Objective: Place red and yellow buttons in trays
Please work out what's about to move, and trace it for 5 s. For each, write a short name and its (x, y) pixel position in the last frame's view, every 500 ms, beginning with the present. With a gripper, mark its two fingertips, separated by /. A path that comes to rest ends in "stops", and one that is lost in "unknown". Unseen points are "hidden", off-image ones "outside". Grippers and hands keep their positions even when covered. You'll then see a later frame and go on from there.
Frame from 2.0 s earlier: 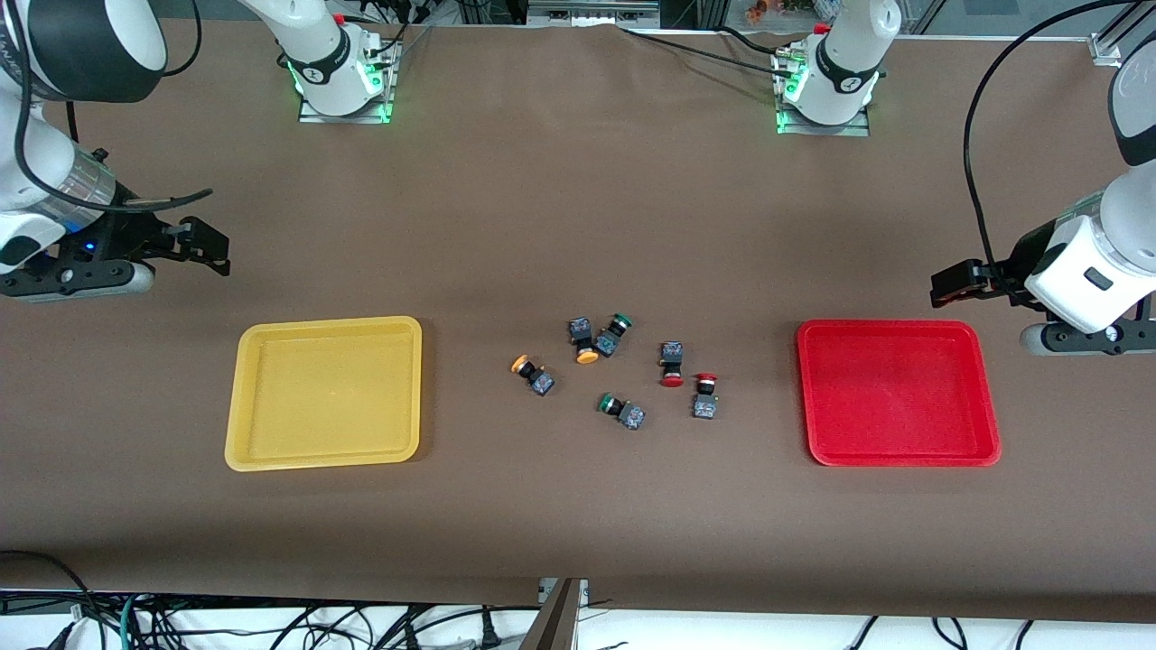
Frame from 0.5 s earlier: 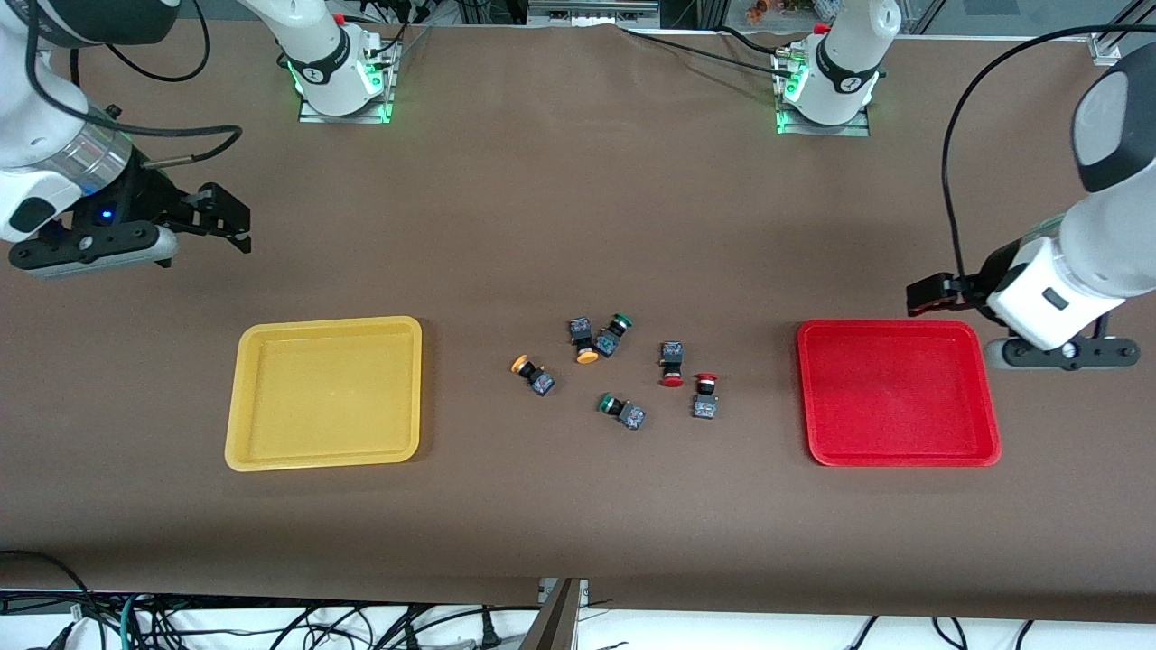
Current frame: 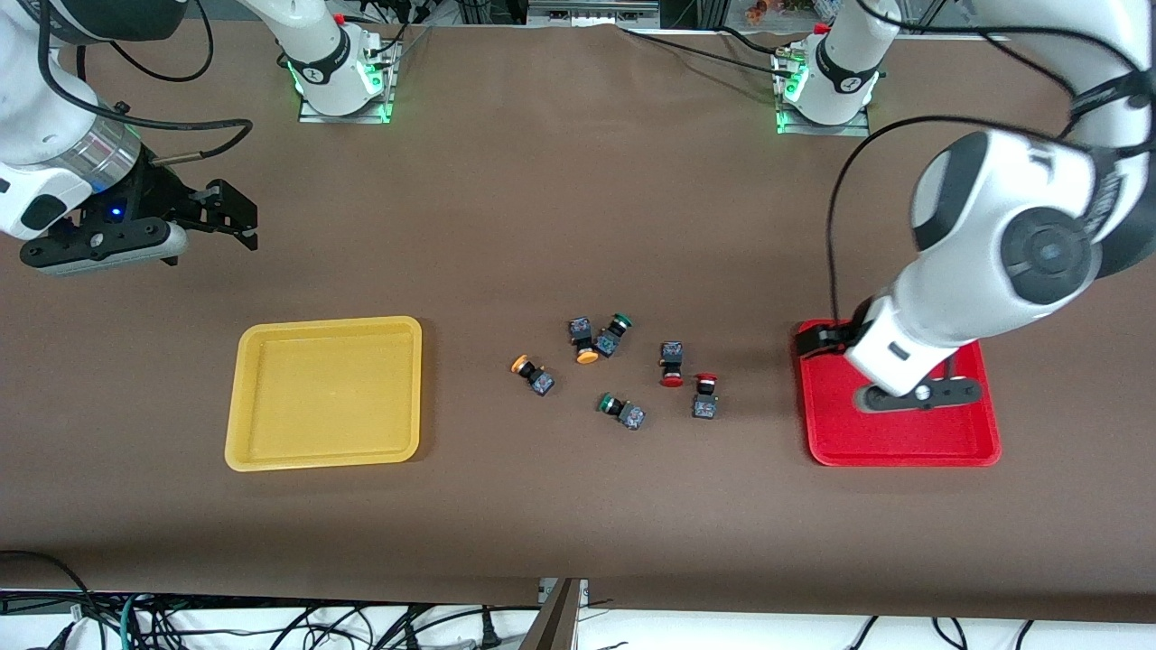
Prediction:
red push button: (704, 395) (704, 395) hidden hidden hidden (695, 390) (800, 408) (922, 400) (945, 383) (936, 372) (934, 368)
robot's left gripper: (804, 353)/(867, 348) (728, 394)/(783, 387) (695, 397)/(745, 393) (686, 396)/(735, 394) (684, 398)/(727, 396) (695, 400)/(717, 399) (782, 412)/(807, 413) (935, 402)/(959, 406) (934, 378)/(956, 380) (921, 367)/(943, 370) (900, 383)/(947, 389)
robot's right gripper: (178, 260)/(251, 246) (177, 260)/(250, 246) (175, 262)/(248, 248) (172, 269)/(245, 256) (203, 294)/(271, 281) (315, 326)/(373, 307) (452, 394)/(499, 368) (507, 405)/(548, 379) (515, 402)/(553, 378) (519, 400)/(544, 384) (453, 411)/(473, 402)

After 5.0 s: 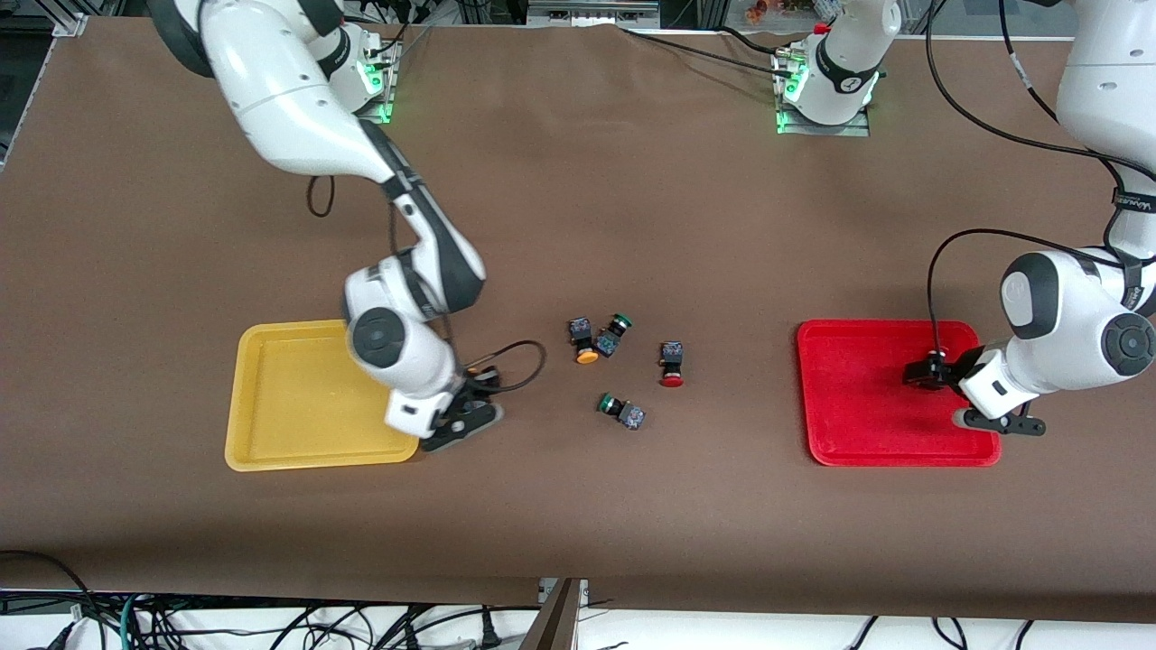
red push button: (670, 363) (670, 363) (670, 363) hidden hidden hidden hidden hidden (851, 376) stops
yellow push button: (582, 339) (582, 339) (582, 339) (582, 339) (582, 339) (582, 339) (580, 341) (578, 343) (576, 345) (481, 361) (386, 376)
robot's left gripper: (904, 380)/(950, 387) (800, 389)/(849, 394) (707, 377)/(754, 386) (653, 357)/(699, 364) (659, 361)/(681, 363) (710, 384)/(732, 385) (817, 398)/(839, 400) (856, 383)/(877, 387) (836, 373)/(856, 378) (860, 389)/(910, 400) (899, 401)/(959, 414)
robot's right gripper: (463, 410)/(482, 401) (364, 413)/(384, 401) (391, 403)/(429, 388) (518, 352)/(558, 347) (550, 340)/(590, 341) (555, 340)/(594, 341) (562, 345)/(600, 346) (571, 352)/(596, 352) (567, 358)/(586, 359) (529, 365)/(547, 365) (383, 392)/(402, 386)

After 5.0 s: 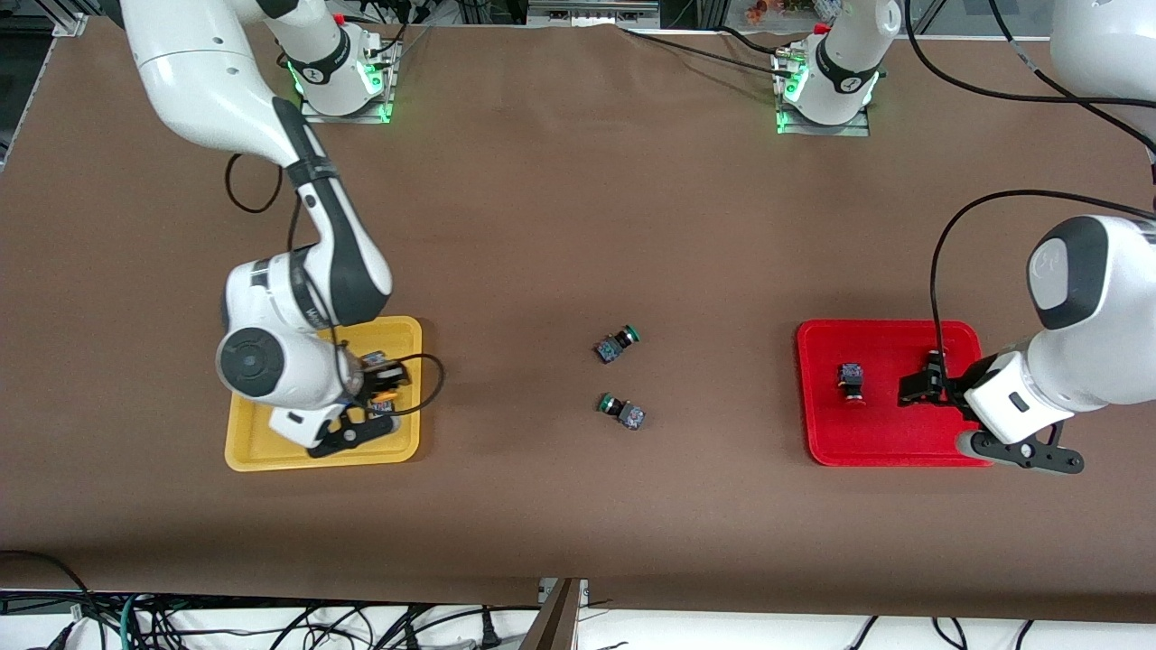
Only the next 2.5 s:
yellow push button: (379, 377) (355, 365) (357, 375) stops
robot's left gripper: (901, 400)/(961, 413) (928, 338)/(998, 343) (956, 271)/(1028, 268) (951, 262)/(1020, 258) stops
robot's right gripper: (375, 393)/(393, 387) (350, 382)/(369, 375) (317, 398)/(365, 378) (259, 369)/(316, 350) (195, 264)/(262, 256) (164, 232)/(235, 226)

